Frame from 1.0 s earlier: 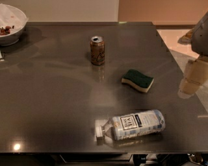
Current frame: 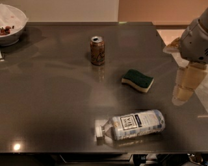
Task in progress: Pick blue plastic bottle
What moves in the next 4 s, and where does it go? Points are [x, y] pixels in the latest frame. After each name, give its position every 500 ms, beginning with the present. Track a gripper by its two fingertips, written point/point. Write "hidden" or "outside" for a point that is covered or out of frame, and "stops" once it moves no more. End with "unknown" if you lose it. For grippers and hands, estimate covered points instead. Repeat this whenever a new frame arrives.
blue plastic tea bottle: [133, 125] [133, 125] [133, 125] [133, 125] [133, 125] [133, 125] [133, 125] [133, 111] [135, 90]
robot gripper: [163, 50]/[176, 104] [147, 62]/[169, 119] [134, 76]/[164, 136] [127, 87]/[161, 148] [124, 94]/[158, 153] [126, 105]/[149, 145] [129, 116]/[141, 137] [129, 101]/[141, 122] [131, 79]/[143, 102]

